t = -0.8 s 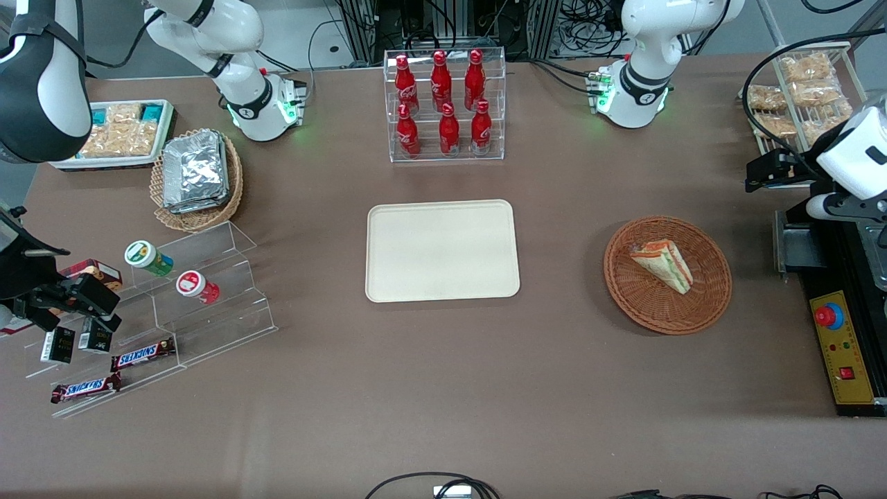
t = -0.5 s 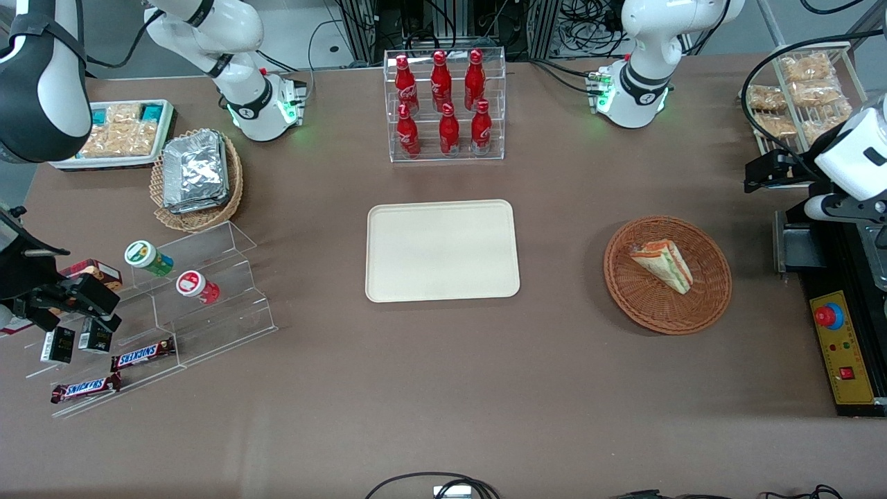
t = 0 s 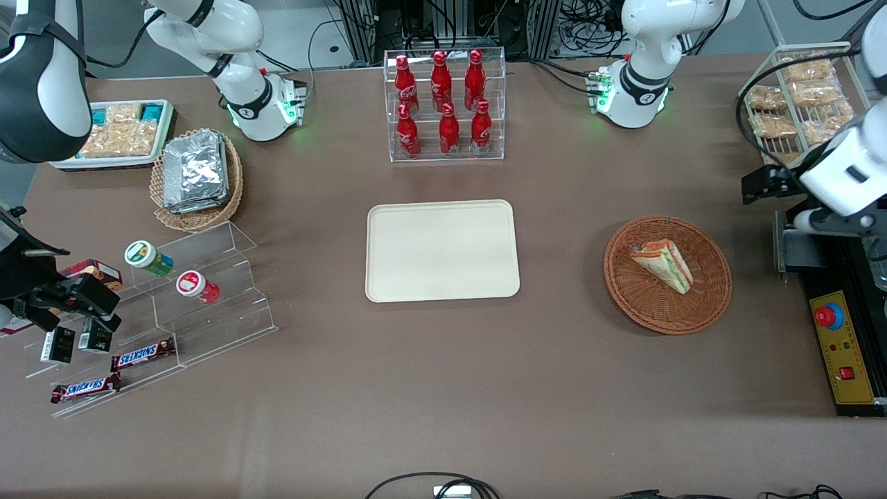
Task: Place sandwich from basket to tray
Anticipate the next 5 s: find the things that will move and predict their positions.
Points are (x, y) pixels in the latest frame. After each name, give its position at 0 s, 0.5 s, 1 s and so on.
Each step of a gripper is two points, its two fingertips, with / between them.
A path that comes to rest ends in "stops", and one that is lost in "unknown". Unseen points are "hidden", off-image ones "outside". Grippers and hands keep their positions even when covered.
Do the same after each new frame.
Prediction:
wrapped triangular sandwich: (665, 263) (665, 263) (665, 263) (665, 263) (665, 263) (665, 263) (665, 263) (662, 262) (653, 259) (636, 256) (582, 253)
gripper: (748, 199)/(808, 202) (716, 226)/(768, 224) (683, 241)/(725, 228) (672, 257)/(704, 236) (659, 266)/(686, 242) (654, 268)/(679, 244) (662, 264)/(672, 253) (668, 261)/(673, 256) (690, 249)/(696, 245) (635, 242)/(643, 240) (576, 230)/(584, 230)

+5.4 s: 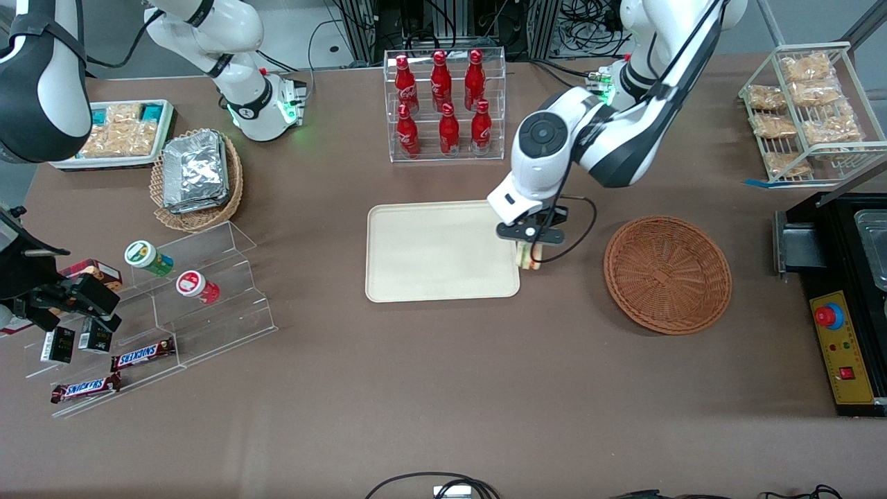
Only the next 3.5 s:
wrapped triangular sandwich: (529, 247) (502, 241) (485, 243) (478, 240) hidden hidden (478, 240) (478, 240)
gripper: (528, 227)/(535, 228) (497, 227)/(504, 228) (482, 235)/(488, 236) (475, 232)/(487, 233) (463, 236)/(497, 237) (485, 265)/(523, 259) (559, 290)/(600, 274) (624, 279)/(671, 265)

